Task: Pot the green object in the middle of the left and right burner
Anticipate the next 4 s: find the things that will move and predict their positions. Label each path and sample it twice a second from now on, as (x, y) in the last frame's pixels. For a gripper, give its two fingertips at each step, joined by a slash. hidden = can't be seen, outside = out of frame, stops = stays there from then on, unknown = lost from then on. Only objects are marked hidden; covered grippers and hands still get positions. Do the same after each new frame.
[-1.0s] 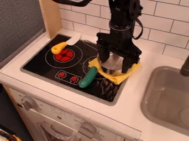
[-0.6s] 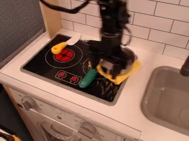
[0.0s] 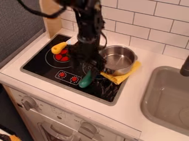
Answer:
green toy cucumber: (89, 77) (90, 76) (76, 58) (73, 52) (78, 53) (80, 52) stops
black robot gripper: (75, 68)/(93, 79) (81, 81)/(97, 86) (69, 60)/(82, 64) (65, 55)/(77, 60) (69, 54)/(83, 61) (69, 48)/(86, 56) (68, 47)/(86, 54) (68, 47)/(86, 55) (68, 48)/(85, 55)

